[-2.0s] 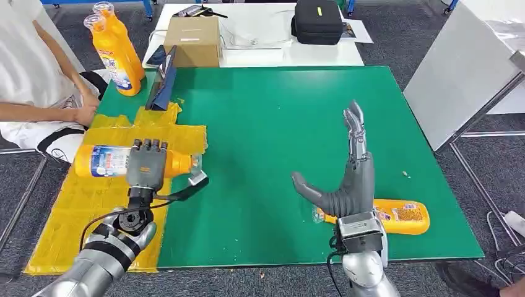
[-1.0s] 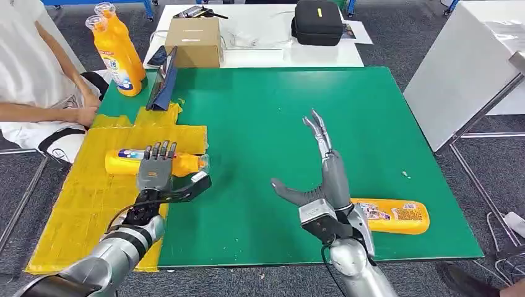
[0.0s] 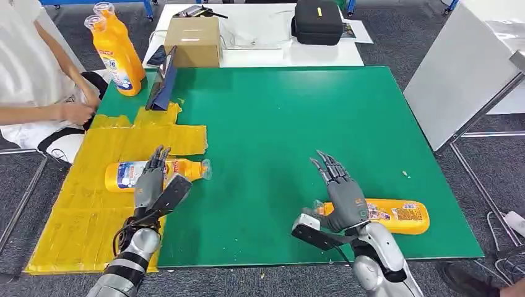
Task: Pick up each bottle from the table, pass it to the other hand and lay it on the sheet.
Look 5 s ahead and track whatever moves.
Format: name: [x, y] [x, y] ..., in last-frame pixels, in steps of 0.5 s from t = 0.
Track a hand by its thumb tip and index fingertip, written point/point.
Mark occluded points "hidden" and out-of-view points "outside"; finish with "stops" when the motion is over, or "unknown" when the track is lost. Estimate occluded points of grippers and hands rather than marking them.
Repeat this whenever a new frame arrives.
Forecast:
orange detergent bottle: [154, 175] [155, 173] [149, 179] [125, 136] [102, 94] [97, 79] stops
orange detergent bottle: [374, 216] [374, 216] [374, 216] [371, 211] [367, 205] [352, 197] [327, 165] [301, 142] [265, 145] [245, 150] [234, 154]
left robot hand: [180, 176]/[169, 148] [177, 179]/[144, 134] [178, 176]/[144, 130] [184, 173]/[151, 126] [190, 171]/[158, 123] [199, 175]/[172, 127] [215, 176]/[192, 125] [226, 172]/[208, 118] [241, 173]/[222, 118] [261, 190]/[241, 132] [260, 189]/[248, 124]
right robot hand: [304, 211]/[311, 159] [348, 231]/[360, 181] [361, 230]/[374, 185] [365, 227]/[377, 185] [370, 224]/[380, 185] [353, 217]/[368, 185] [332, 191]/[351, 156] [308, 172]/[330, 133] [270, 177]/[292, 136] [244, 182]/[267, 141] [234, 184]/[255, 142]
human hand on the left: [93, 109]/[89, 120] [95, 126]/[98, 143] [117, 162]/[111, 178] [113, 139]/[114, 152] [109, 117]/[117, 126] [100, 101]/[113, 113] [97, 106]/[100, 118] [95, 112]/[92, 123] stops

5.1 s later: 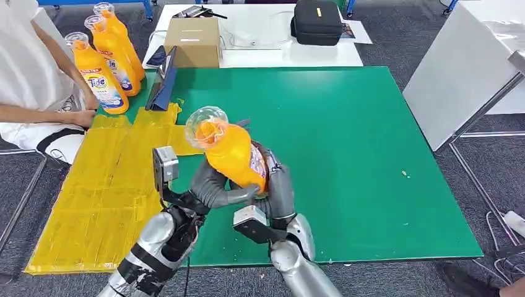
orange detergent bottle: [232, 155] [223, 158] [218, 159] [210, 158] [191, 146] [173, 134] [161, 137] [160, 163] [151, 180] [148, 178] [153, 167]
left robot hand: [258, 188]/[249, 121] [256, 183]/[238, 117] [252, 180]/[231, 119] [244, 175]/[228, 131] [223, 162]/[201, 120] [202, 149]/[174, 108] [187, 149]/[162, 112] [181, 170]/[173, 141] [168, 187]/[168, 161] [165, 183]/[162, 158] [174, 176]/[168, 148]
right robot hand: [232, 185]/[253, 142] [230, 196]/[244, 148] [227, 196]/[239, 146] [226, 196]/[237, 142] [235, 193]/[264, 134] [244, 190]/[291, 127] [253, 188]/[308, 120] [262, 185]/[312, 116] [266, 182]/[312, 112] [258, 182]/[300, 109] [254, 181]/[294, 109]

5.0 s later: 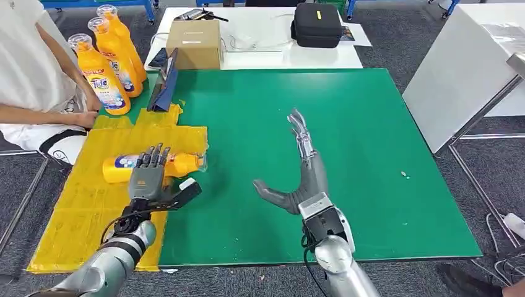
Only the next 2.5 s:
orange detergent bottle: [153, 167] [151, 169] [147, 174] [136, 185] [46, 110] [46, 72]
left robot hand: [174, 176]/[168, 148] [190, 182]/[185, 145] [196, 189]/[176, 147] [197, 238]/[171, 191] [193, 260]/[167, 209] [193, 256]/[168, 205]
right robot hand: [254, 181]/[294, 109] [257, 182]/[297, 114] [271, 196]/[311, 131] [320, 239]/[362, 181] [331, 257]/[372, 202] [325, 258]/[365, 204]
human hand on the left: [98, 114]/[94, 125] [96, 111]/[91, 121] [77, 107]/[70, 123] [108, 155]/[96, 182] [69, 115]/[75, 118] [74, 87]/[81, 91]

